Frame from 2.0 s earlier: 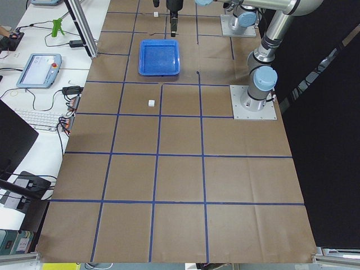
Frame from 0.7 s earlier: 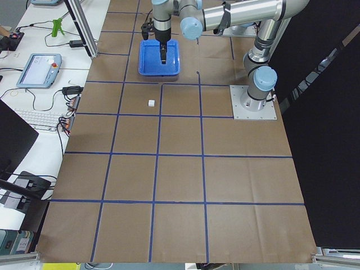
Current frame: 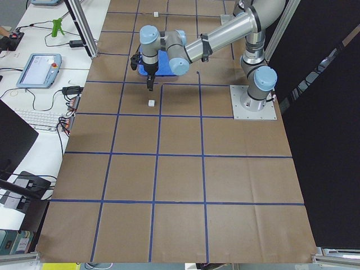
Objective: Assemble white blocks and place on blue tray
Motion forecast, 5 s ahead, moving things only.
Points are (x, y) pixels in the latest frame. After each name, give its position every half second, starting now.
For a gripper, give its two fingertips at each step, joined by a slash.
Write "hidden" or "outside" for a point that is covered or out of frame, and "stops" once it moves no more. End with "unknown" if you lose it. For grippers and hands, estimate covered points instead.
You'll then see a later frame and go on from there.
small white block: (151, 103) (151, 103) (151, 103) (151, 102) (151, 99) (150, 88) (154, 72) (159, 64) (164, 59) stops
robot's left gripper: (150, 96)/(152, 85) (152, 104)/(155, 93) (153, 104)/(155, 96) (153, 104)/(154, 97) (152, 103)/(153, 98) (149, 89)/(152, 85) (155, 68)/(159, 66) (161, 61)/(166, 60) stops
robot's right gripper: outside outside outside outside (162, 3)/(151, 2) (162, 11)/(152, 10) (163, 12)/(152, 12) (162, 13)/(152, 13) (161, 14)/(153, 14) (159, 14)/(154, 14) (156, 7)/(152, 6)

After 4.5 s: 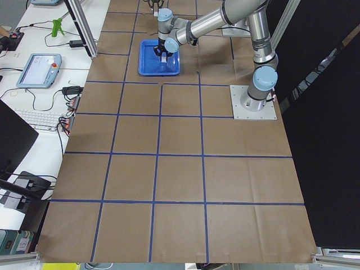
small white block: (156, 14) (156, 12) (156, 10) (156, 13) (157, 25) (158, 37) (159, 44) (160, 48) (161, 53) (162, 55) (163, 55)
robot's left gripper: (161, 60)/(166, 60) (162, 60)/(167, 60) (158, 55)/(170, 55) (162, 43)/(176, 43) (167, 39)/(182, 37) (168, 42)/(182, 37) (171, 39)/(182, 32) (175, 37)/(178, 26) (177, 35)/(177, 24) (177, 35)/(177, 24) (176, 37)/(175, 26)
robot's right gripper: (159, 14)/(154, 14) (156, 6)/(152, 5) (156, 6)/(152, 6) (160, 12)/(155, 12) (161, 23)/(156, 23) (161, 36)/(156, 36) (162, 48)/(157, 47) (163, 53)/(159, 52) (164, 54)/(159, 54) (165, 56)/(161, 56) (166, 57)/(161, 56)

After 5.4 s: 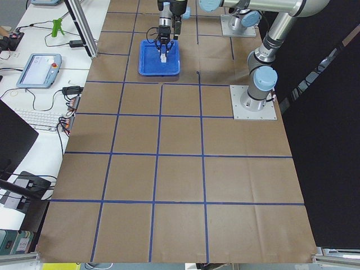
robot's right gripper: (166, 57)/(161, 56) (167, 57)/(162, 57) (167, 57)/(163, 57) (167, 57)/(162, 57) (167, 57)/(162, 57) (168, 57)/(162, 57) (168, 57)/(161, 56) (164, 45)/(152, 44) (162, 24)/(149, 23) (162, 1)/outside outside

